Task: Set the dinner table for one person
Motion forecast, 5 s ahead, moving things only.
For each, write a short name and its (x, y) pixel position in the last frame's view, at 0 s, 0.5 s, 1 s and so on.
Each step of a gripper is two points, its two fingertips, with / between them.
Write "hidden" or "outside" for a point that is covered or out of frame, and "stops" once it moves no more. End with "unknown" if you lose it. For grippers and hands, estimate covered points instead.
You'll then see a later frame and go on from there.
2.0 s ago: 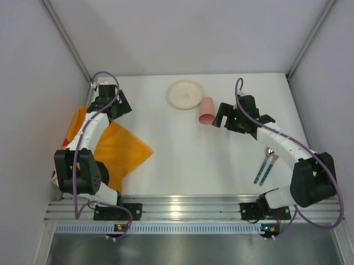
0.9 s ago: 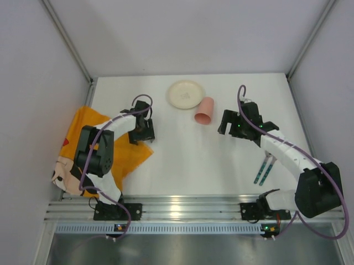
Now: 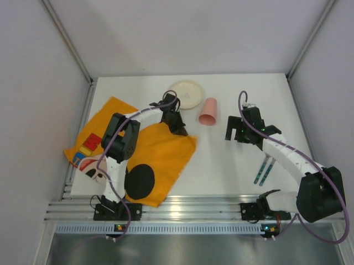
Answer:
orange Mickey Mouse placemat: (132, 151) (142, 151) (142, 151) (144, 152) (162, 148) (175, 145) (182, 146) stops
pink cup: (209, 112) (209, 112) (207, 112) (206, 111) (212, 104) (224, 97) (234, 92) (241, 92) (245, 91) (248, 90) (253, 86)
robot's left gripper: (187, 135)/(188, 134) (193, 107)/(204, 97) (156, 112)/(169, 102) (134, 124)/(150, 114) (121, 145)/(137, 137) (125, 157)/(142, 150) (138, 170)/(155, 163) (140, 149)/(157, 142) (143, 142)/(160, 136) stops
robot's right gripper: (227, 136)/(246, 138) (213, 132)/(229, 136) (201, 140)/(213, 146) (200, 145)/(201, 145) (223, 131)/(223, 131) (230, 121)/(230, 121) (233, 115)/(234, 115) (234, 110)/(248, 115) (239, 101)/(251, 109) (243, 89)/(252, 97) (248, 86)/(249, 86)

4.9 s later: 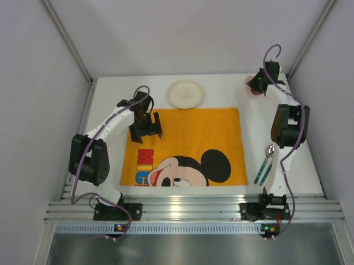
pink cup: (254, 85) (246, 92) (238, 109) (231, 115) (228, 113) stops
cream plate: (185, 94) (185, 94) (185, 94) (185, 94) (185, 94) (185, 94) (185, 94) (187, 93) (185, 96) (187, 136) (186, 155)
robot's left gripper: (143, 142)/(160, 138) (148, 138)/(165, 134) (150, 142)/(166, 137) (148, 147)/(164, 141) (150, 140)/(166, 135) (156, 113)/(172, 108) (163, 108)/(175, 101) (174, 100)/(174, 100) (166, 90)/(166, 90) (165, 148)/(165, 148) (167, 154)/(167, 154)
robot's right gripper: (248, 85)/(249, 85) (241, 89)/(242, 90) (230, 117)/(231, 117) (226, 118)/(227, 118) (218, 112)/(229, 111) (223, 99)/(236, 99) (249, 115)/(267, 116) (253, 128)/(271, 130) (261, 134)/(278, 140) (258, 152)/(268, 158) (259, 162)/(266, 165)

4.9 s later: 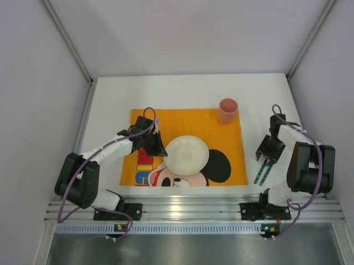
spoon with teal handle: (264, 164) (263, 163) (256, 144) (234, 140) (216, 149) (215, 154) stops
fork with teal handle: (271, 166) (271, 166) (271, 166) (271, 166) (271, 166) (271, 166) (271, 166) (271, 166) (269, 163) (257, 145) (245, 126)
robot's left gripper: (167, 155)/(167, 155) (163, 154)/(166, 154) (160, 146)/(175, 142) (157, 142)/(174, 139) (152, 141)/(169, 138) (150, 142)/(168, 138) (153, 141)/(170, 138) (156, 140)/(173, 136) (159, 140)/(175, 137) (159, 146)/(175, 143) (171, 122)/(188, 124)
robot's right gripper: (259, 160)/(267, 165) (263, 164)/(263, 164) (270, 141)/(271, 141) (229, 139)/(230, 139) (216, 146)/(216, 146) (215, 153)/(216, 153) (213, 151)/(220, 151) (261, 136)/(271, 141) (269, 164)/(277, 173) (274, 169)/(275, 170) (260, 132)/(260, 132)

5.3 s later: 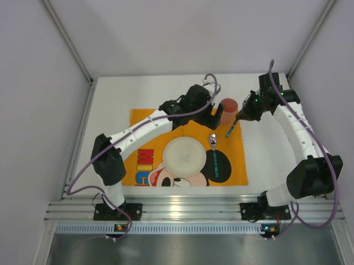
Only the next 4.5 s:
fork with teal handle: (239, 116) (241, 116) (237, 116) hidden hidden hidden (154, 150) stops
robot's left gripper: (202, 115)/(218, 123) (221, 127)/(233, 138) (218, 130)/(219, 131) (214, 129)/(216, 131) (190, 131)/(192, 132) (151, 132)/(154, 133) (153, 157)/(156, 156) (146, 164)/(161, 162) (129, 120)/(149, 118) (110, 136)/(128, 133)
robot's right gripper: (238, 117)/(239, 117) (231, 117)/(232, 117) (229, 122)/(230, 122) (210, 114)/(228, 122) (226, 90)/(243, 99) (236, 89)/(253, 99) (234, 110)/(251, 120) (235, 116)/(252, 126) (236, 114)/(253, 122) (244, 110)/(262, 116)

